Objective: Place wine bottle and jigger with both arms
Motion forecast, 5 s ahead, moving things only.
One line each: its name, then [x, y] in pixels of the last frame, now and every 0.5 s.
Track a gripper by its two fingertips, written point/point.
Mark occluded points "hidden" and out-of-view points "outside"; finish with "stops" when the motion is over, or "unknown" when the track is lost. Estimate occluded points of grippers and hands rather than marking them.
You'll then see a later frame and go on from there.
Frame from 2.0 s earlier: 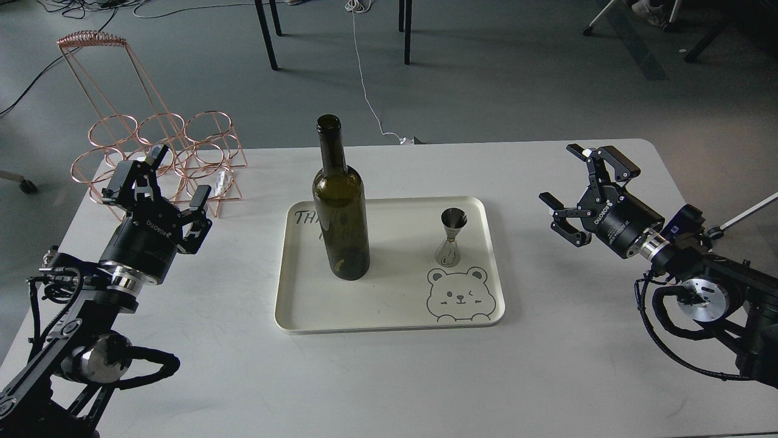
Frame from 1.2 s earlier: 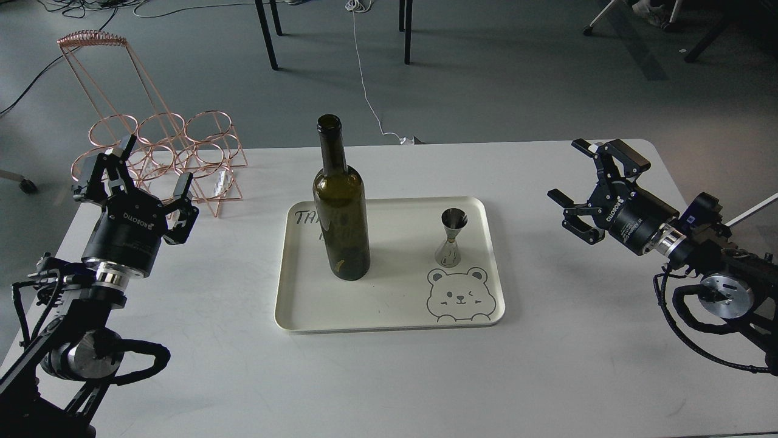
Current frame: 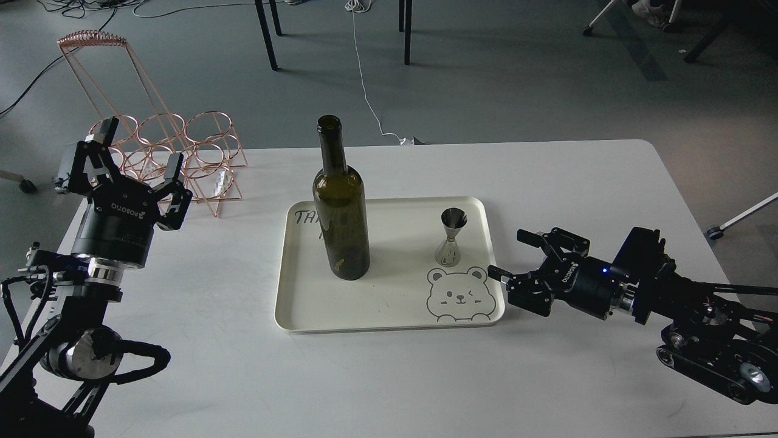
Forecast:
steel jigger: [451, 237] [451, 237] [451, 237] [446, 231] [513, 220] [590, 224] [591, 235] [593, 240] stops
robot's left gripper: [112, 120]/[174, 152] [113, 119]/[175, 152] [114, 120]/[175, 152] [114, 119]/[175, 151] [113, 118]/[175, 150] [114, 115]/[177, 148] [114, 113]/[177, 146] [114, 108]/[179, 141] [115, 107]/[180, 140] [116, 104]/[182, 138] [194, 118]/[223, 149]
robot's right gripper: [491, 270]/[518, 237] [435, 264]/[461, 233] [425, 244]/[438, 231] [426, 227]/[433, 219] [519, 177]/[529, 171] [570, 212]/[581, 207] [570, 224]/[587, 218] [580, 230]/[617, 217] [617, 269]/[655, 252] [625, 104]/[640, 123] [569, 46]/[546, 95]

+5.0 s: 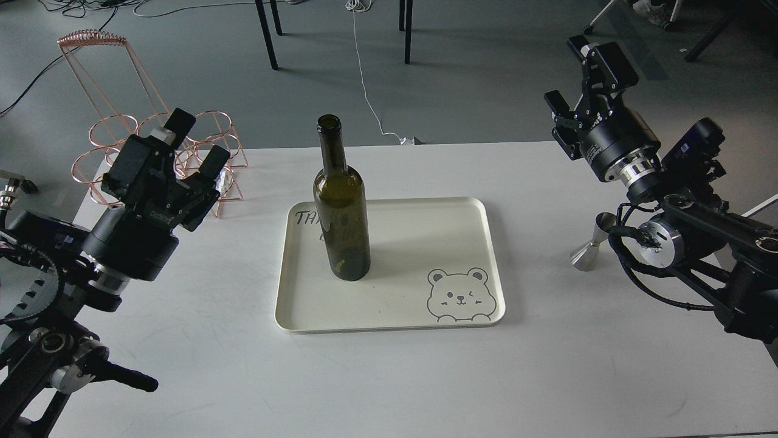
dark green wine bottle: [342, 207] [342, 207] [342, 207] [342, 207] [343, 201] [345, 194] [270, 94] [190, 66] [170, 77] [169, 86] [174, 95]
robot's left gripper: [187, 115]/[220, 147] [285, 167]/[251, 141] [325, 160]/[291, 125] [344, 162]/[311, 127] [355, 147]/[337, 129] [351, 132]/[345, 127] [287, 4]/outside outside outside outside outside
robot's right gripper: [573, 41]/[550, 91] [540, 97]/[522, 141] [545, 101]/[526, 145] [548, 102]/[529, 146] [551, 100]/[532, 144] [552, 104]/[533, 147] [555, 104]/[535, 147] [553, 107]/[534, 150] stops

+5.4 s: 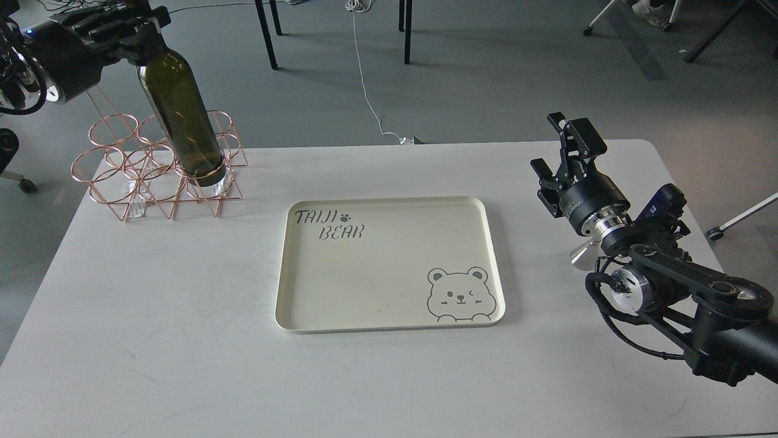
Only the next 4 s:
dark green wine bottle: [177, 102] [185, 117] [189, 126] [192, 132] [191, 137] stops
robot's left gripper: [163, 12]/[154, 9] [169, 34]/[158, 30] [178, 53]/[167, 50] [187, 60]/[172, 56] [186, 68]/[148, 59] [174, 62]/[165, 60] [181, 66]/[141, 57] outside outside
robot's right gripper: [554, 115]/[536, 157] [552, 118]/[535, 160] [550, 121]/[533, 163] [550, 125]/[533, 166] [550, 127]/[533, 168] [549, 128]/[532, 169] [548, 129]/[531, 170] [548, 129]/[532, 170] [556, 110]/[534, 152]

